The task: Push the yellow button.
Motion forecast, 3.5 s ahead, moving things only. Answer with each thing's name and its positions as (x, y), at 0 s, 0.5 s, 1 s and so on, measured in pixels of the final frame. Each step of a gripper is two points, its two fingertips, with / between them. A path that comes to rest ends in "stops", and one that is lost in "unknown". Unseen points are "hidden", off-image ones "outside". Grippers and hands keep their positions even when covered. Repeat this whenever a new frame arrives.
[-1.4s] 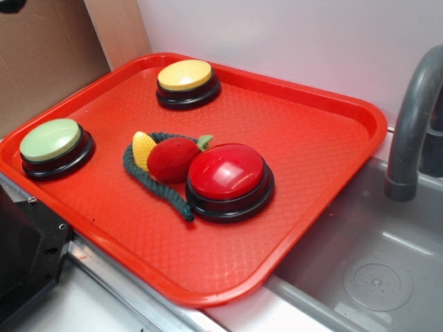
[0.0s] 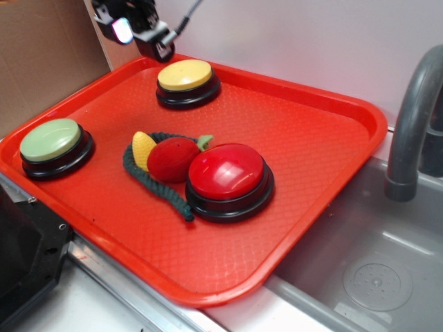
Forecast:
robot's right gripper: (129, 40)/(161, 52) (157, 66)/(186, 80) (167, 72)/(196, 85) (166, 70)/(195, 83) (157, 67)/(186, 80) (146, 53)/(176, 66) (137, 43)/(169, 55) (126, 30)/(160, 43)

